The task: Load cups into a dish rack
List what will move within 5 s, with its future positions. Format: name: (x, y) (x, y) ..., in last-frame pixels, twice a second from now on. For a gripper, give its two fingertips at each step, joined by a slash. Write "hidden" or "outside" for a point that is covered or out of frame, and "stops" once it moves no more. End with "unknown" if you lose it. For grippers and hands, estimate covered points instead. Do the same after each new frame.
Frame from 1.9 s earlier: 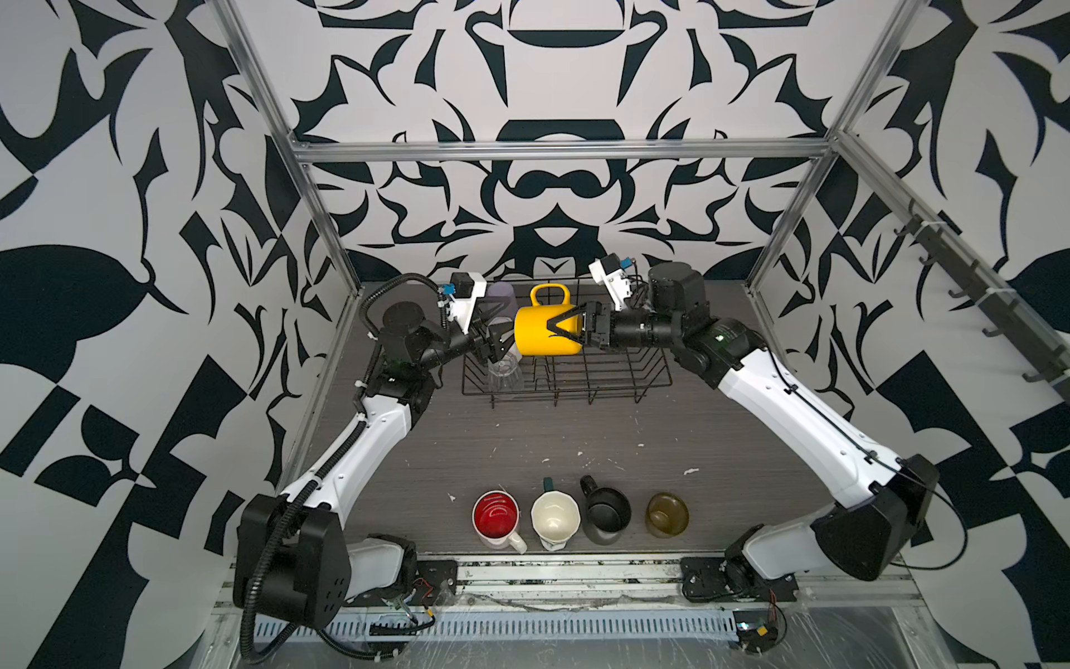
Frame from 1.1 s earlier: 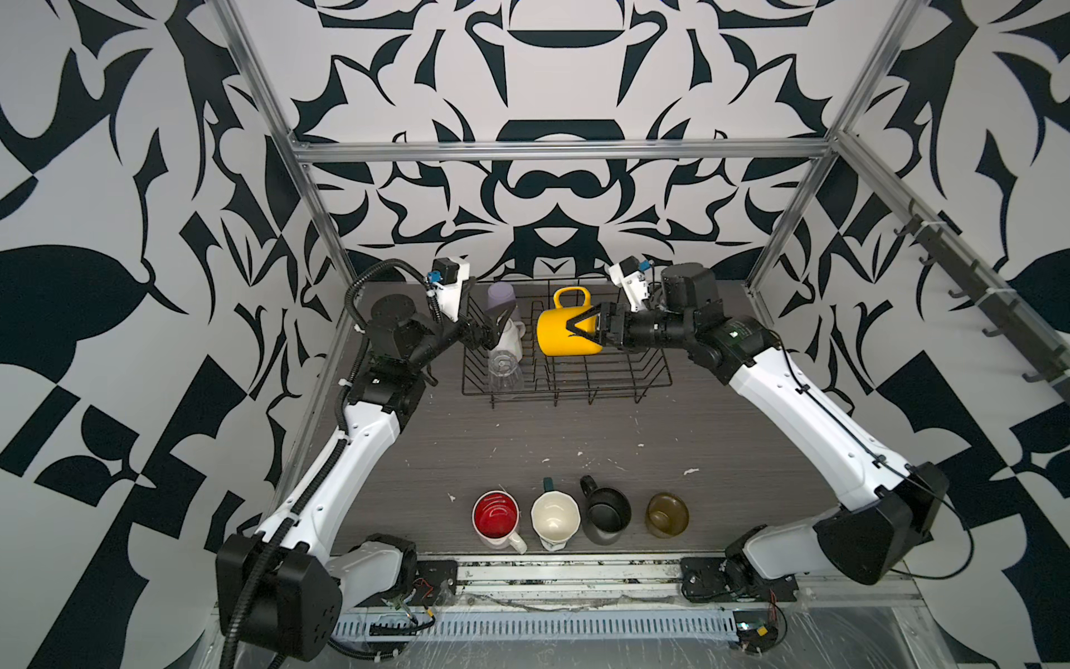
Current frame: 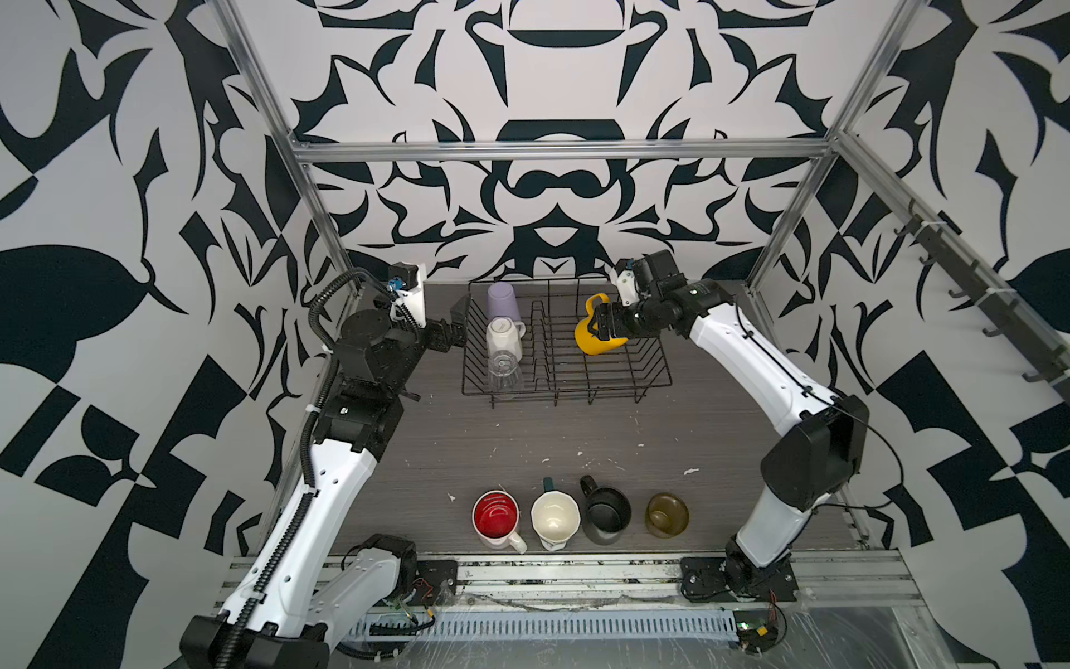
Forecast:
robot's left gripper: (417, 284)/(469, 295) (400, 290)/(454, 297) (385, 310)/(440, 311) (372, 332)/(427, 324) (371, 346)/(425, 336) (373, 354)/(426, 343) (417, 425)/(451, 409) (437, 482)/(468, 463) (458, 499)/(492, 485) (460, 514)/(487, 505) (470, 515)/(487, 509)
robot's right gripper: (589, 328)/(622, 326) (591, 325)/(624, 322) (595, 317)/(627, 312) (598, 314)/(630, 308) (598, 315)/(629, 308) (599, 293)/(637, 286) (617, 298)/(658, 296) (623, 323)/(663, 324) (627, 329)/(667, 330) stops

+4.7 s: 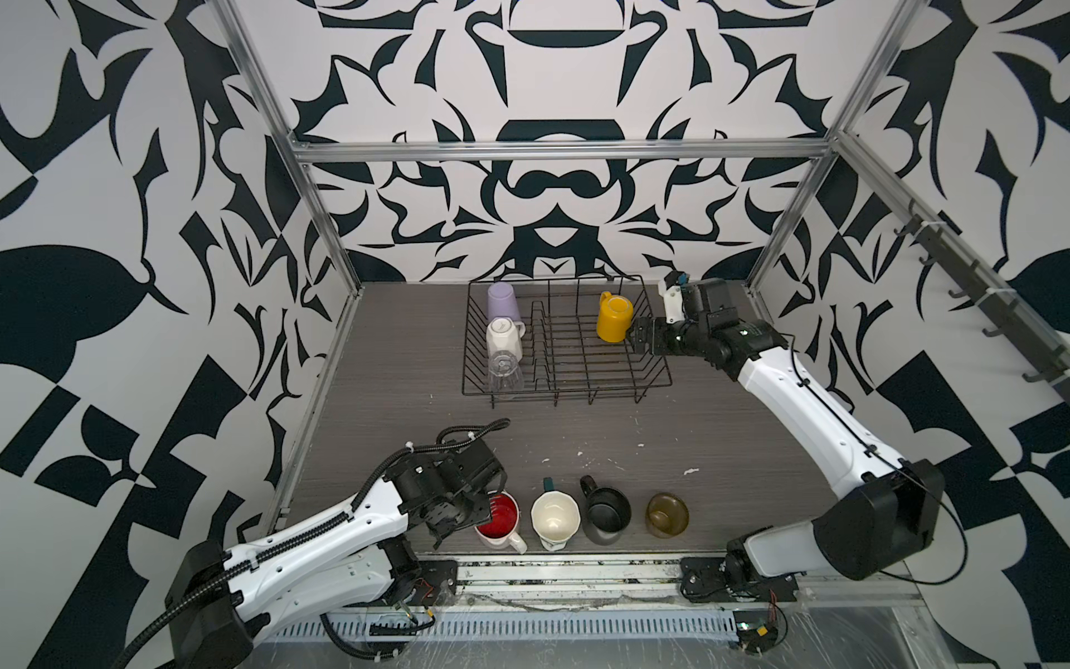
white mug with red interior: (497, 518) (498, 509) (493, 492) (483, 426) (487, 370) (514, 328) (520, 329) (522, 340) (527, 345) stops
robot's left gripper: (460, 519)/(485, 511) (475, 512)/(481, 510) (465, 506)/(468, 505) (440, 437)/(444, 435) (469, 370)/(472, 368) (502, 331)/(503, 329) (506, 324)/(508, 324) (499, 324)/(501, 326) (510, 327)/(511, 329) stops
robot's right gripper: (627, 334)/(667, 334) (629, 334)/(669, 334) (627, 334)/(666, 334) (619, 334)/(657, 334) (605, 337)/(634, 333) (570, 353)/(584, 332) (581, 343)/(597, 328) (577, 336)/(593, 335) (556, 341)/(574, 343) (534, 339)/(554, 339) (519, 340)/(538, 340)

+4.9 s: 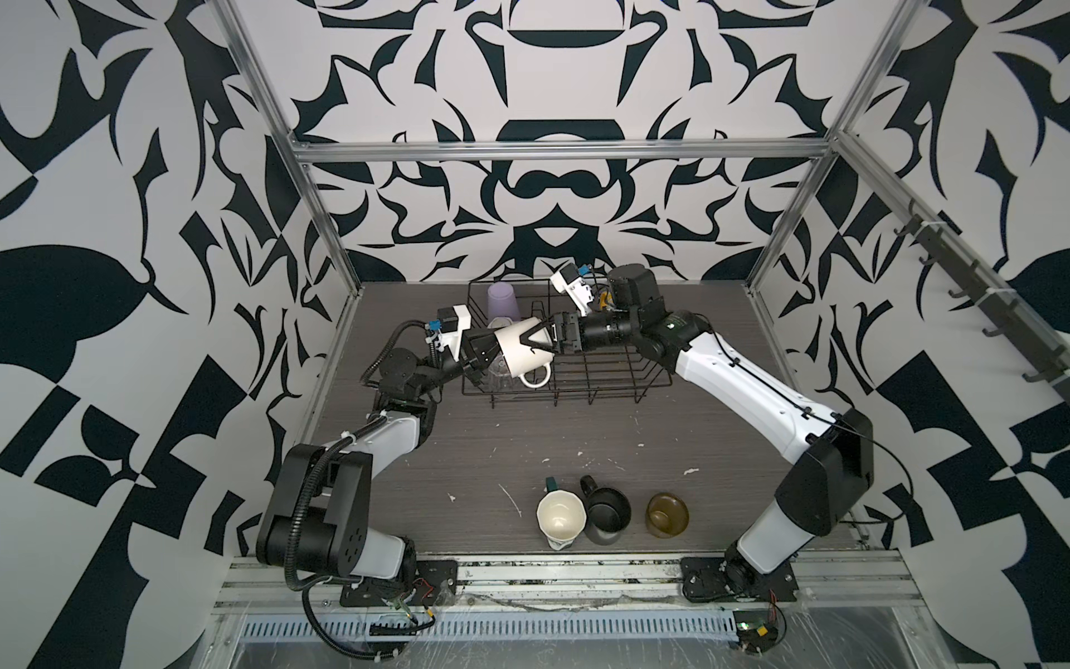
white mug with red interior: (525, 348) (525, 350) (528, 355) (528, 355) (528, 352) (528, 349) (528, 350) (527, 351) (540, 346) (580, 345) (602, 342)
robot's left gripper: (511, 330)/(512, 333) (512, 330)/(513, 333) (516, 334)/(517, 337) (519, 334)/(520, 337) (521, 331)/(522, 334) (521, 328)/(522, 331) (521, 323)/(523, 329) (519, 315)/(525, 328) (505, 297)/(523, 326) (475, 280)/(509, 314) (414, 261)/(466, 276)
robot's right gripper: (520, 341)/(539, 340) (519, 342)/(539, 342) (522, 344)/(545, 340) (519, 346)/(538, 345) (514, 346)/(530, 347) (512, 345)/(528, 346) (511, 341)/(528, 342) (511, 343)/(529, 346) (525, 336)/(544, 341) (560, 334)/(583, 344) (583, 332)/(615, 336)

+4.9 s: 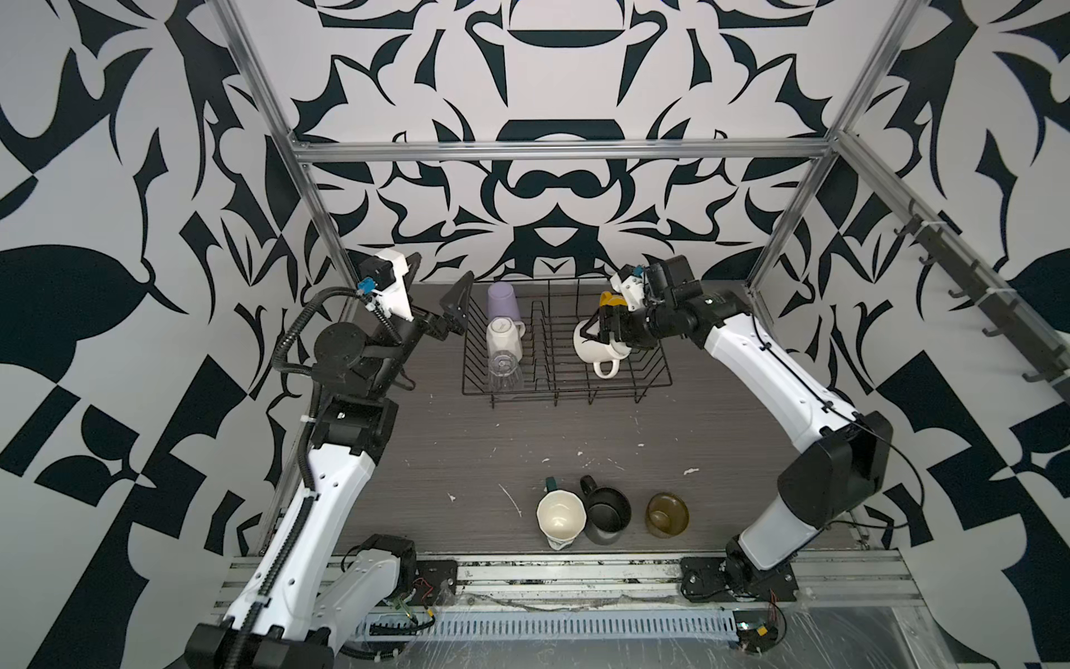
robot's left gripper: (422, 256)/(472, 274) (397, 282)/(450, 287) (383, 297)/(438, 298) (381, 310)/(435, 305) (382, 317)/(434, 310) (380, 318)/(433, 310) (388, 333)/(438, 326) (445, 380)/(478, 372) (507, 450)/(539, 450) (527, 493)/(561, 498) (527, 515)/(560, 520)
robot's right gripper: (581, 333)/(612, 338) (591, 331)/(626, 326) (593, 336)/(625, 325) (594, 352)/(623, 334) (595, 365)/(622, 346) (593, 363)/(622, 343) (588, 339)/(621, 323) (607, 344)/(639, 338) (612, 355)/(641, 352) stops

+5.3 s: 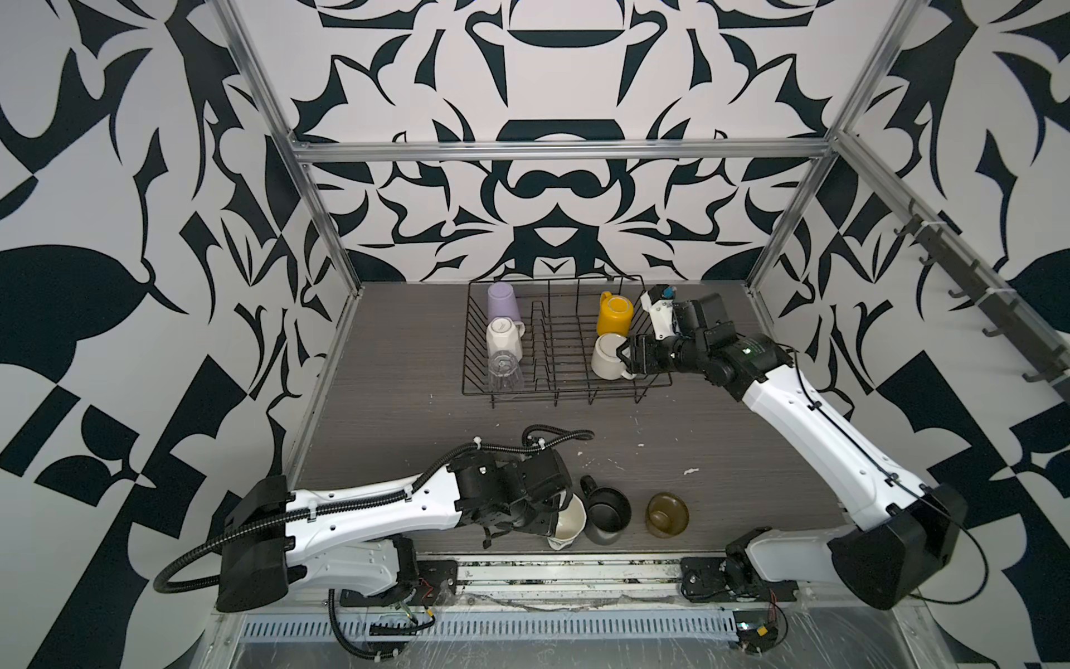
teal mug with cream interior: (560, 517) (560, 517) (545, 508) (529, 475) (525, 383) (551, 353) (566, 349) (567, 347) (565, 345) (564, 345) (557, 348)
robot's left gripper: (528, 516)/(557, 520) (533, 515)/(546, 518) (527, 516)/(531, 517) (499, 474)/(503, 474) (502, 388)/(504, 387) (532, 354)/(533, 354) (545, 346)/(546, 347) stops
robot's right gripper: (617, 352)/(643, 350) (617, 353)/(644, 351) (619, 353)/(644, 351) (609, 352)/(636, 350) (586, 344)/(608, 342) (579, 349)/(589, 345) (576, 342)/(580, 342) (563, 352)/(567, 351) (558, 350)/(561, 349) stops

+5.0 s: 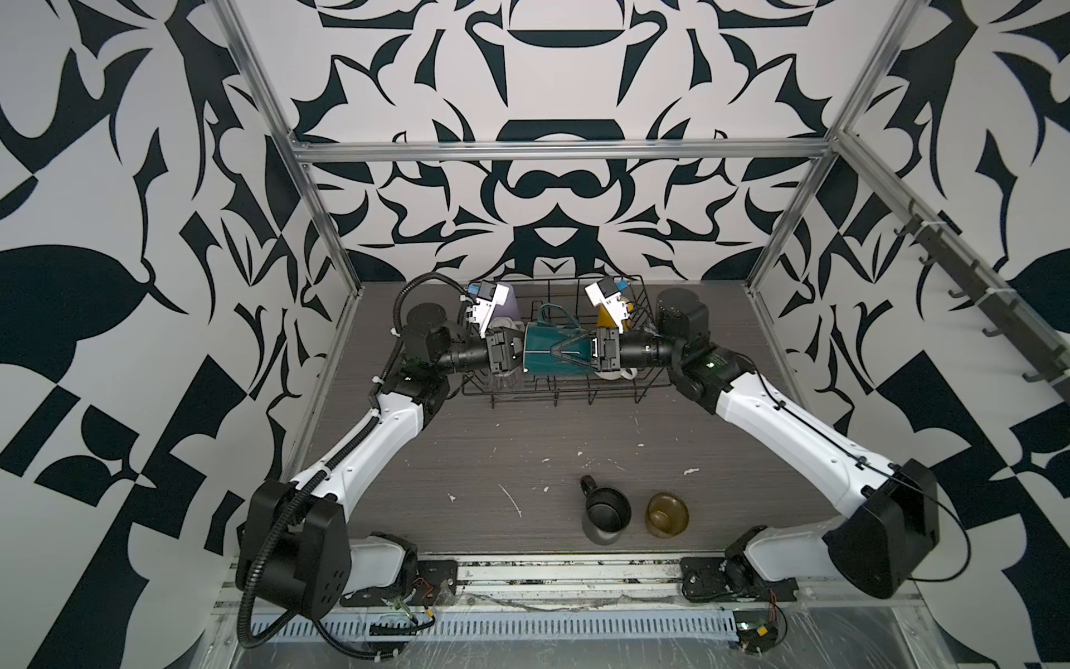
robot's left gripper: (545, 341)/(548, 343) (541, 338)/(548, 341) (540, 338)/(543, 339) (539, 338)/(542, 339) (535, 334)/(543, 337) (524, 331)/(539, 333) (488, 320)/(518, 319) (447, 320)/(483, 314) (432, 324)/(471, 318) (420, 328)/(462, 322) (412, 329)/(456, 323)
robot's right gripper: (553, 349)/(559, 351) (551, 352)/(560, 355) (552, 350)/(560, 353) (554, 343)/(562, 346) (554, 347)/(565, 350) (554, 348)/(566, 352) (554, 351)/(567, 355) (554, 351)/(575, 354) (557, 350)/(583, 351) (557, 344)/(587, 344) (550, 342)/(582, 337)

